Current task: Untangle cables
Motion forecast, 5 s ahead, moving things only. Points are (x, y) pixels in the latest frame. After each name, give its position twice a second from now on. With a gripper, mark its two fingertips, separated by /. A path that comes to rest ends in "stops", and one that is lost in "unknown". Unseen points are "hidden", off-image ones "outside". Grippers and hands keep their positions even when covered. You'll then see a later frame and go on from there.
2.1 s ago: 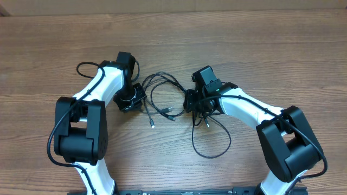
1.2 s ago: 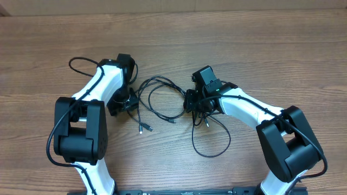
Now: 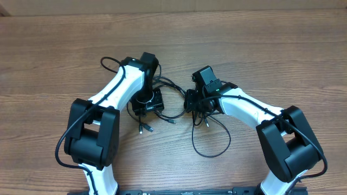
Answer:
robot's left gripper: (147, 116)/(160, 112) (158, 118)/(158, 118) (172, 118)/(172, 118) (167, 124)/(167, 124) (136, 119)/(137, 119) (118, 104)/(119, 103) (127, 105)/(127, 105) (136, 98)/(146, 94) (139, 100)/(147, 97) (143, 99)/(143, 99) (145, 95)/(145, 95)
robot's right gripper: (186, 105)/(186, 105) (187, 105)/(187, 105) (187, 105)/(187, 105) (187, 105)/(187, 105) (187, 105)/(187, 105) (187, 105)/(187, 105) (185, 105)/(188, 106) (186, 106)/(186, 106) (175, 108)/(175, 108) (170, 110)/(170, 110) (176, 111)/(180, 112)

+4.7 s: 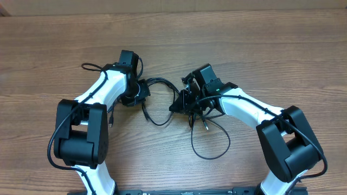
tangled black cables: (177, 110) (180, 110) (183, 109) (189, 118) (193, 125) (194, 126) (194, 127) (195, 127) (196, 129) (198, 131) (198, 127)
robot's left gripper: (144, 100)/(144, 100) (144, 89)/(144, 89) (150, 90)/(150, 90) (165, 103)/(165, 103) (171, 103)/(171, 103) (171, 102)/(171, 102) (175, 100)/(175, 100) (176, 100)/(176, 100) (171, 101)/(171, 101) (173, 101)/(173, 101) (164, 96)/(164, 95)
robot's right gripper: (171, 110)/(171, 110) (181, 114)/(182, 115) (192, 109)/(196, 110) (183, 96)/(194, 104) (169, 94)/(180, 102) (169, 90)/(179, 99) (166, 91)/(176, 98) (161, 94)/(172, 100) (158, 102)/(159, 102) (157, 106)/(157, 106) (168, 102)/(168, 102)

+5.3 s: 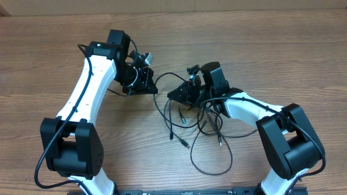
tangled black cables: (198, 122) (197, 116) (204, 115) (206, 115) (208, 115) (212, 115) (216, 121) (220, 126) (224, 129) (226, 125) (221, 124)
robot's left gripper: (158, 91)/(158, 91) (148, 99)/(148, 99) (147, 107)/(147, 107) (150, 106)/(151, 106) (163, 110)/(163, 110) (162, 115)/(162, 115) (156, 122)/(156, 122) (157, 118)/(157, 118) (164, 108)/(164, 108) (137, 82)/(137, 82) (132, 92)/(134, 91)
robot's right gripper: (171, 97)/(171, 97) (168, 88)/(168, 88) (198, 74)/(198, 74) (201, 76)/(201, 76) (204, 61)/(204, 61) (224, 61)/(224, 61) (238, 78)/(238, 78) (252, 97)/(252, 97) (268, 111)/(268, 111) (257, 104)/(257, 107) (206, 90)/(219, 101)

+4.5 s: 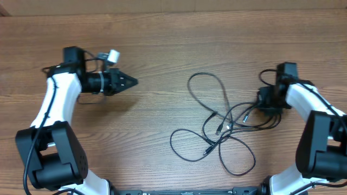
tangled black cables: (226, 125) (221, 124) (217, 122) (217, 122) (217, 122) (213, 118) (205, 110) (197, 103) (178, 93) (168, 89) (165, 89)
robot's left gripper: (137, 82)/(137, 82) (132, 92)/(134, 91) (162, 103)/(170, 102) (192, 112)/(200, 115) (213, 126)/(213, 126) (217, 124)/(222, 127) (222, 129)/(222, 129) (198, 105)/(198, 105) (168, 90)/(168, 90) (157, 88)/(159, 88) (157, 89)/(158, 88)
robot's right gripper: (257, 104)/(257, 107) (206, 90)/(219, 101) (208, 82)/(228, 93) (254, 81)/(272, 99) (257, 75)/(275, 93) stops

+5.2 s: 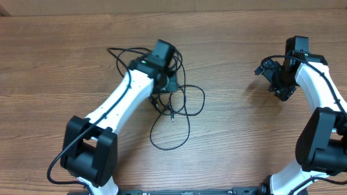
tangled black cables: (164, 89) (164, 89) (164, 89) (164, 89) (164, 89) (164, 89) (168, 90) (174, 93) (172, 91) (164, 84) (164, 86)
robot's left gripper: (167, 86)/(168, 86) (188, 110)/(191, 110) (185, 112)/(186, 112) (182, 100)/(183, 100) (185, 96)/(189, 96) (185, 99)/(189, 99) (195, 102)/(195, 102) (209, 108)/(209, 108) (204, 100)/(204, 100) (184, 85)/(184, 85) (150, 86)/(150, 86)

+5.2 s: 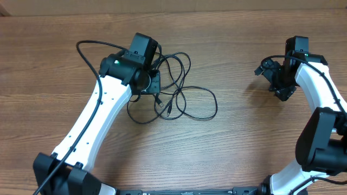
robot's left gripper: (147, 87)/(151, 86) (167, 96)/(177, 96) (178, 86)/(180, 86) (176, 94)/(186, 97) (186, 92)/(197, 93) (196, 98)/(207, 104) (208, 112)/(213, 119) (208, 115)/(211, 121) (212, 117)/(213, 119) (211, 115)/(211, 115) (213, 81)/(213, 81)

